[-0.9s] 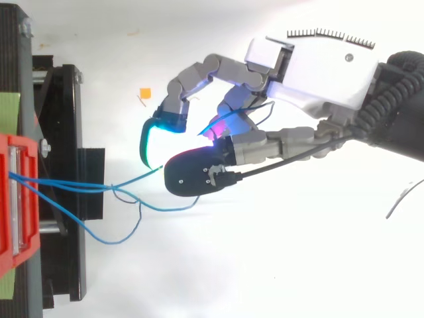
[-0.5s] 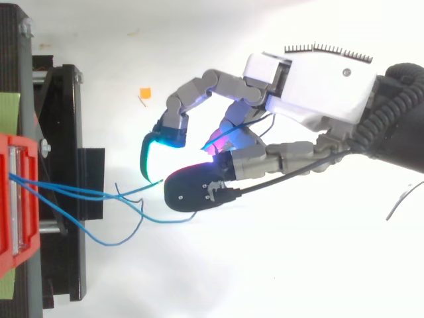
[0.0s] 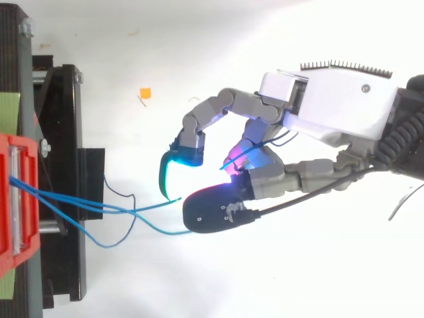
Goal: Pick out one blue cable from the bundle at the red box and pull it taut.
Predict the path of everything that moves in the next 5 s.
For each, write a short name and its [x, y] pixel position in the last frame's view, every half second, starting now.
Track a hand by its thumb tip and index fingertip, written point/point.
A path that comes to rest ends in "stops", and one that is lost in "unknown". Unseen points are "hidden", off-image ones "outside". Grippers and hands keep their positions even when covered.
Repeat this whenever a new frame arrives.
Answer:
blue cable: [161, 205] [161, 223] [159, 232] [156, 242] [156, 247] [158, 246] [159, 246] stops
blue cable: [117, 209] [122, 215] [118, 222] [114, 229] stops
robot hand: [184, 204]/[169, 199] [218, 217]/[201, 213] [217, 229]/[199, 221] [217, 242]/[197, 229] [217, 250]/[195, 234] stops

